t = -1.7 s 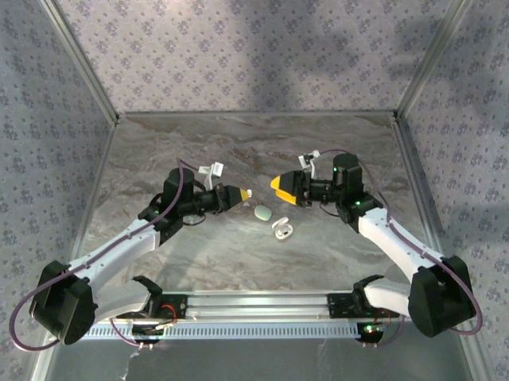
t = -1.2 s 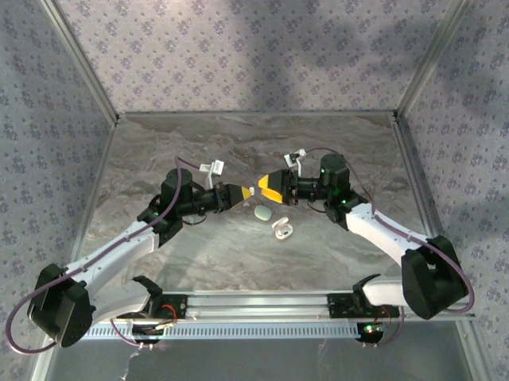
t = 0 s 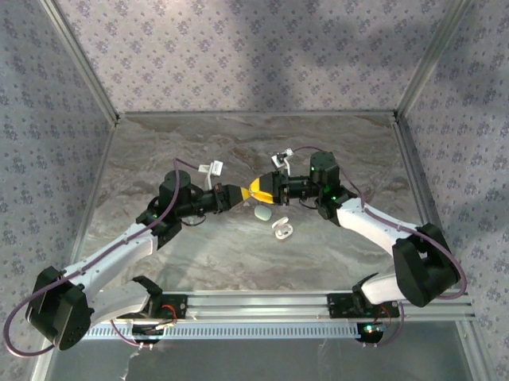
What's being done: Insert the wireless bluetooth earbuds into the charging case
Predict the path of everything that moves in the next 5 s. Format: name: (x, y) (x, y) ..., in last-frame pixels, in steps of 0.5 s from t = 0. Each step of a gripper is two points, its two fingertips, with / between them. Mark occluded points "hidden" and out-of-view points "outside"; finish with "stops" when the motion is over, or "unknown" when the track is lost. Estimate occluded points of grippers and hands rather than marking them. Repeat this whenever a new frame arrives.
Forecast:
white earbud: (251, 193) (249, 196) (249, 197) (252, 194) (259, 206) hidden hidden hidden hidden hidden hidden
robot's left gripper: (249, 195)/(250, 194) (247, 196)/(248, 195) (247, 197)/(248, 196) (239, 200)/(249, 194) (231, 209)/(247, 202) (238, 219)/(257, 217) (234, 219)/(256, 218) (236, 216)/(258, 216) stops
robot's right gripper: (250, 188)/(251, 193) (249, 191)/(250, 194) (248, 193)/(249, 195) (251, 191)/(252, 194) (260, 198)/(262, 200) (275, 221)/(279, 220) (288, 225)/(292, 223) (288, 232)/(293, 229) (289, 228)/(294, 226) stops

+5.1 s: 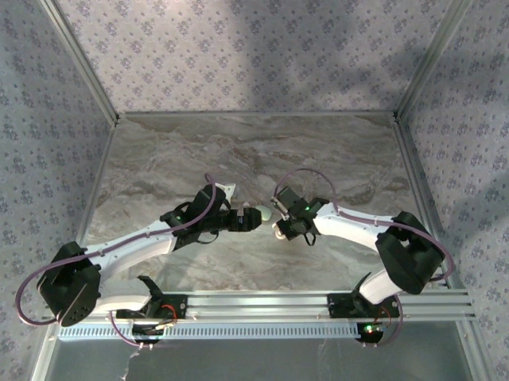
robot's left gripper: (238, 217)/(260, 217) (238, 218)/(260, 218) (238, 218)/(260, 218) (237, 216)/(260, 216) (238, 228)/(260, 226) (245, 233)/(255, 231) (250, 232)/(259, 231) (252, 232)/(261, 231) stops
robot's right gripper: (287, 228)/(292, 225) (285, 229)/(291, 225) (284, 225)/(292, 221) (297, 206)/(306, 205) (304, 210)/(309, 212) (300, 220)/(302, 220) (294, 224)/(295, 225) (292, 228)/(294, 229) (290, 232)/(291, 232) (289, 233)/(291, 233) (287, 222)/(298, 223)

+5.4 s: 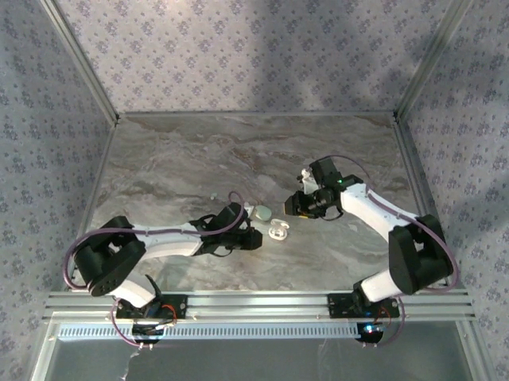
white charging case: (278, 230) (278, 230) (278, 231) (278, 232) (278, 233) (278, 233) (278, 233) (278, 233) (280, 233) (306, 209) (313, 202)
robot's left gripper: (257, 240)/(261, 241) (261, 241)/(263, 241) (262, 241)/(264, 241) (262, 240)/(264, 240) (244, 232)/(251, 232) (220, 222)/(241, 221) (208, 219)/(231, 219) stops
robot's right gripper: (286, 212)/(294, 214) (283, 215)/(288, 215) (279, 221)/(282, 221) (277, 225)/(280, 225) (275, 224)/(291, 224) (272, 226)/(300, 228) (266, 227)/(293, 232) (269, 229)/(289, 234) (273, 231)/(289, 235) (302, 208)/(318, 211) (305, 201)/(321, 203)

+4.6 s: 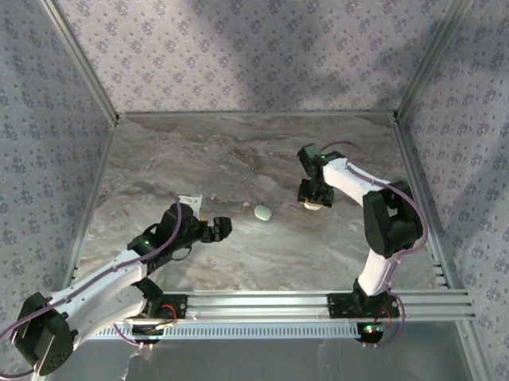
robot's left gripper: (206, 221)/(229, 221) (207, 221)/(230, 220) (207, 220)/(231, 219) (206, 208)/(230, 207) (198, 212)/(223, 206) (202, 214)/(227, 209) (196, 214)/(221, 206) (186, 219)/(208, 207) (186, 220)/(208, 208) stops
robot's right gripper: (305, 202)/(320, 205) (305, 201)/(321, 203) (300, 198)/(325, 201) (301, 184)/(329, 187) (299, 194)/(325, 197) (295, 195)/(320, 198) (276, 200)/(297, 197) (265, 204)/(284, 197) (257, 214)/(273, 204) (258, 216)/(270, 207) (257, 216)/(269, 207)

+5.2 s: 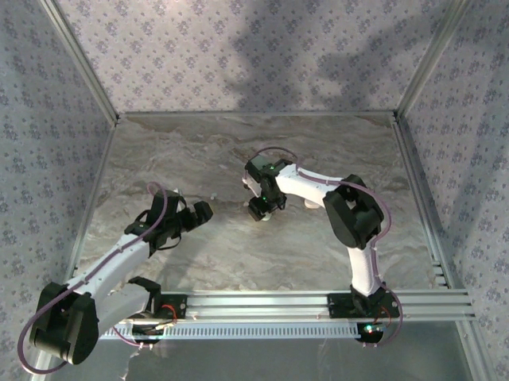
robot's left gripper: (187, 223)/(208, 211) (188, 223)/(209, 211) (213, 215)/(217, 213) (237, 213)/(240, 211) (246, 211)/(250, 207) (247, 210)/(252, 206) (247, 213)/(251, 209) (246, 209)/(254, 203) (252, 211)/(260, 205) (251, 209)/(259, 204) (245, 214)/(254, 208)
robot's right gripper: (257, 217)/(270, 208) (259, 216)/(268, 210) (260, 212)/(270, 209) (260, 208)/(269, 208) (255, 204)/(263, 206) (255, 204)/(262, 207) (256, 201)/(262, 204) stops

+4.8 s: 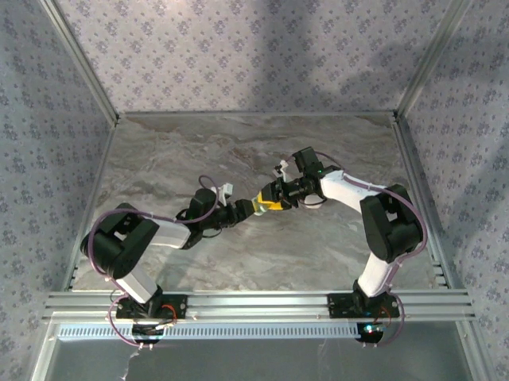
mint green charging case: (259, 207) (259, 210) (257, 219) stops
robot's left gripper: (248, 213)/(257, 208) (240, 213)/(247, 208) (240, 210)/(240, 210) (248, 219)/(249, 219) (253, 218)/(253, 218) (256, 216)/(256, 216) (241, 209)/(247, 206) (211, 213)/(232, 205) (210, 214)/(232, 206) (210, 214)/(232, 206) (211, 206)/(234, 200)
robot's right gripper: (259, 201)/(265, 205) (259, 204)/(265, 208) (257, 212)/(263, 216) (254, 214)/(259, 218) (252, 215)/(260, 220) (255, 213)/(268, 220) (256, 221)/(276, 222) (257, 231)/(280, 221) (264, 223)/(289, 213) (267, 218)/(292, 210) (272, 201)/(299, 196)

